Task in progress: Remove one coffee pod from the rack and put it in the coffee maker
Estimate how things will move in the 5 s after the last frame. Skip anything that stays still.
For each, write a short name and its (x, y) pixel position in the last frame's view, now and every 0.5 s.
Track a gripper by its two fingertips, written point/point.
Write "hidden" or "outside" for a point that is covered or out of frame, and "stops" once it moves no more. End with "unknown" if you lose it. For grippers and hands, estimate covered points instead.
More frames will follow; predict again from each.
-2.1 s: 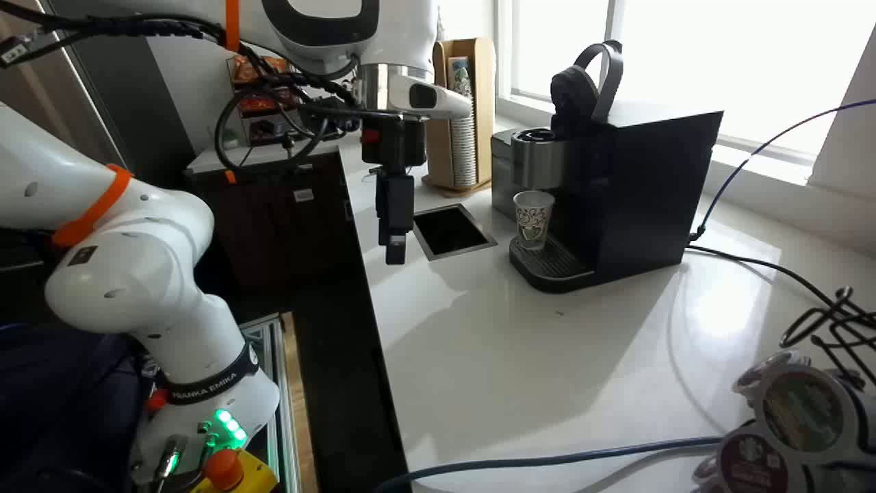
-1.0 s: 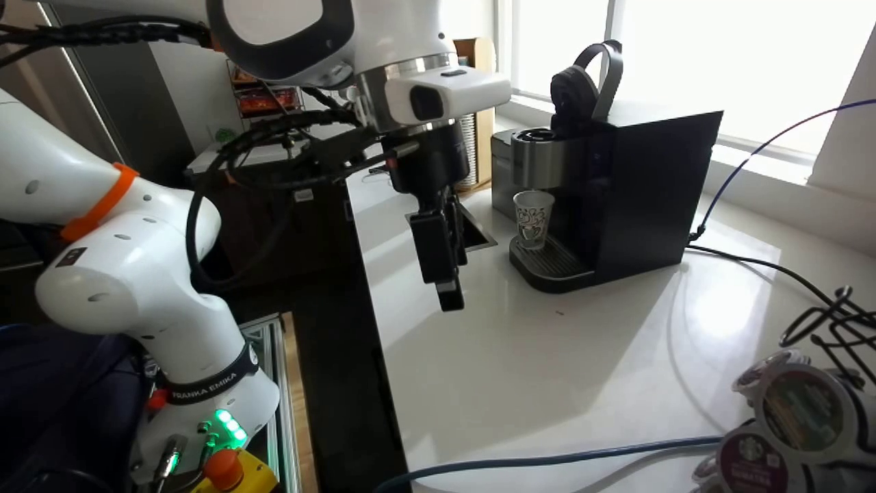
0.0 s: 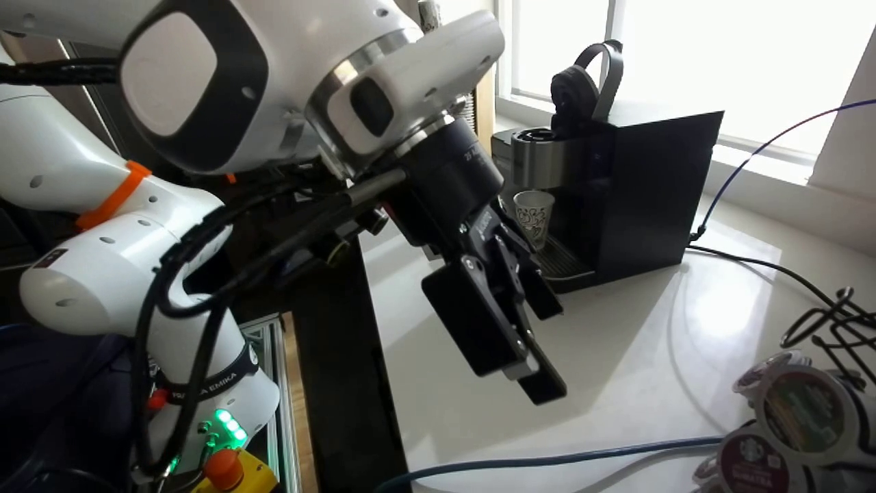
gripper: (550, 388)/(549, 315) (582, 395)/(565, 322) (600, 486)/(550, 385) (634, 489)/(568, 388) (669, 483)/(599, 379) outside/(648, 419) outside/(695, 415) outside/(700, 426) outside/(724, 449) outside/(725, 444) outside/(708, 433)

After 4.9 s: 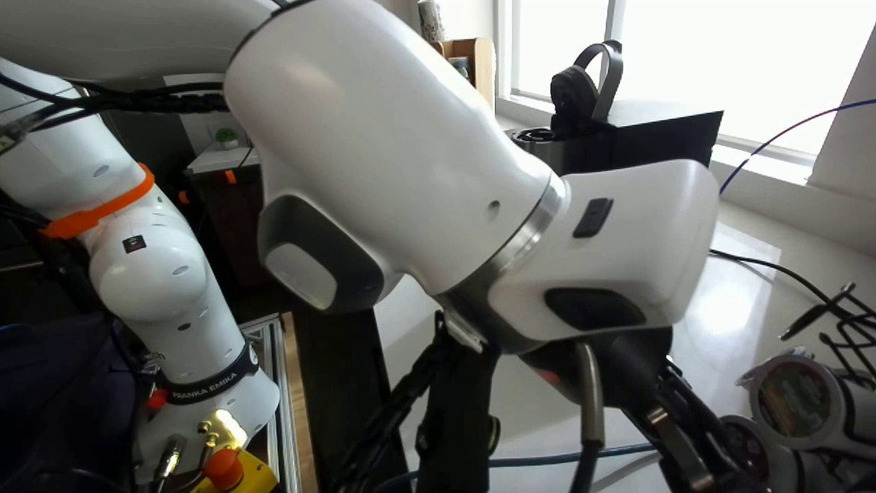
white coffee pod with dark red lid: (758, 455) (720, 447) (600, 350) (492, 260) (441, 218) (441, 210) (441, 210) (442, 208) (448, 178) (460, 118) (472, 95)
gripper: outside/(710, 436) (712, 488)/(669, 422) (582, 358)/(557, 326) (481, 279)/(455, 267) (444, 202)/(408, 206) (449, 205)/(412, 209) (449, 205)/(411, 209) (449, 205)/(411, 209) (467, 174)/(429, 182) (472, 99)/(439, 117) (485, 75)/(452, 96)

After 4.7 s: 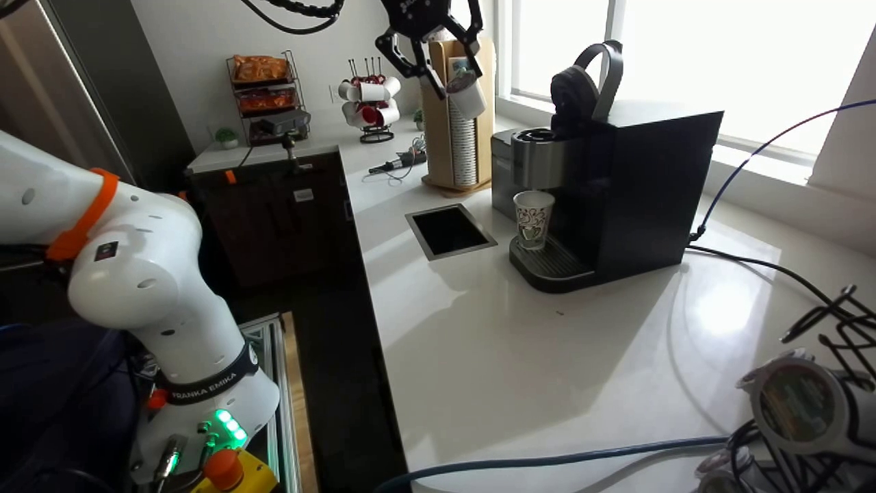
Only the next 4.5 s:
white coffee pod with dark red lid: (465, 96) (478, 94) (492, 91) (514, 83) (520, 98) (530, 104) (536, 111) (540, 115) (542, 121) (539, 123)
gripper: (481, 77)/(448, 98) (487, 72)/(456, 93) (512, 72)/(484, 87) (531, 61)/(505, 75) (532, 84)/(514, 94) (542, 88)/(529, 98) (545, 97)/(533, 107) (550, 99)/(537, 109) (551, 107)/(539, 117) (547, 108)/(535, 118)

